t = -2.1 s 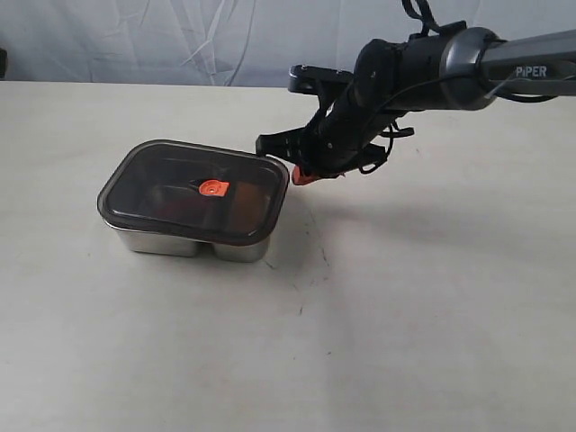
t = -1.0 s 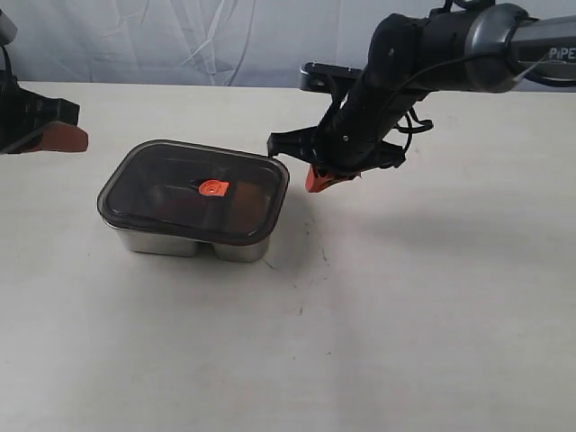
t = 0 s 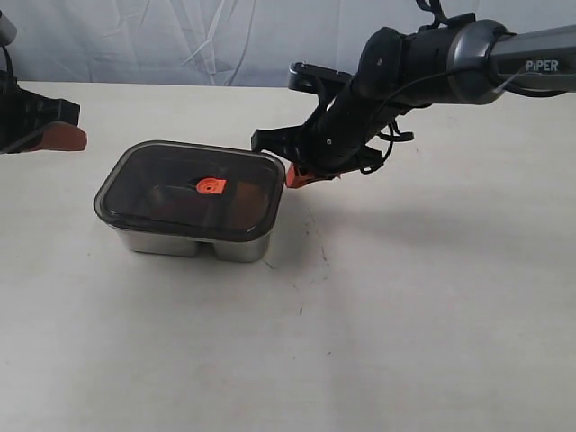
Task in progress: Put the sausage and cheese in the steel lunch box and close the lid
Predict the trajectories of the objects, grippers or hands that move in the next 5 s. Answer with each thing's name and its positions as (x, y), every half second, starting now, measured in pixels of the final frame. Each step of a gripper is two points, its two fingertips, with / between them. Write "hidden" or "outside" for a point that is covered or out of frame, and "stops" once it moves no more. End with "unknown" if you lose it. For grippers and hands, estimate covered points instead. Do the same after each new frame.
robot's left gripper: (87, 142)/(88, 142) (91, 148)/(91, 148) (102, 157)/(103, 157) (98, 164)/(99, 164) (122, 178)/(122, 178) (104, 159)/(104, 159) (117, 170)/(117, 170) (126, 175)/(126, 175) (111, 166)/(112, 166) (120, 175)/(121, 175) (125, 182)/(126, 182)
robot's right gripper: (286, 183)/(286, 183) (312, 168)/(312, 168) (293, 137)/(293, 137) (263, 159)/(263, 159) (251, 145)/(251, 145) (252, 153)/(252, 153) (252, 152)/(252, 152) (253, 157)/(253, 157) (261, 181)/(261, 181) (269, 186)/(269, 186) (270, 190)/(270, 190)

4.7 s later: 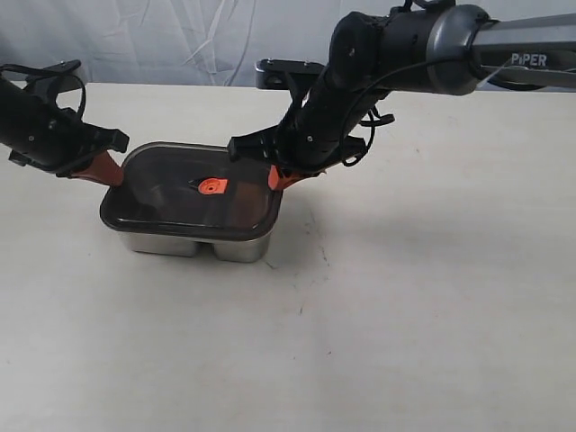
robot's left gripper: (125, 181)/(125, 181) (125, 182)/(126, 182) (120, 160)/(121, 160) (123, 166)/(123, 166) (125, 181)/(126, 181) (125, 186)/(126, 186) (114, 140)/(114, 140) (134, 168)/(134, 168) (143, 164)/(143, 164) (80, 32)/(81, 33) outside
robot's right gripper: (270, 186)/(270, 186) (269, 196)/(269, 196) (274, 180)/(274, 180) (257, 193)/(257, 193) (259, 210)/(259, 210) (257, 215)/(257, 215) (261, 186)/(261, 186) (264, 194)/(264, 194) (245, 216)/(245, 216) (307, 63)/(307, 63) (417, 115)/(417, 115)

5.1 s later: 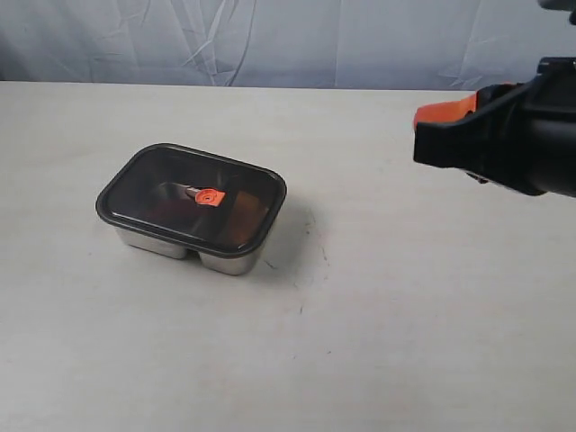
robot's right gripper: (421, 121)/(421, 121) (425, 117)/(425, 117) outside outside outside outside outside stops

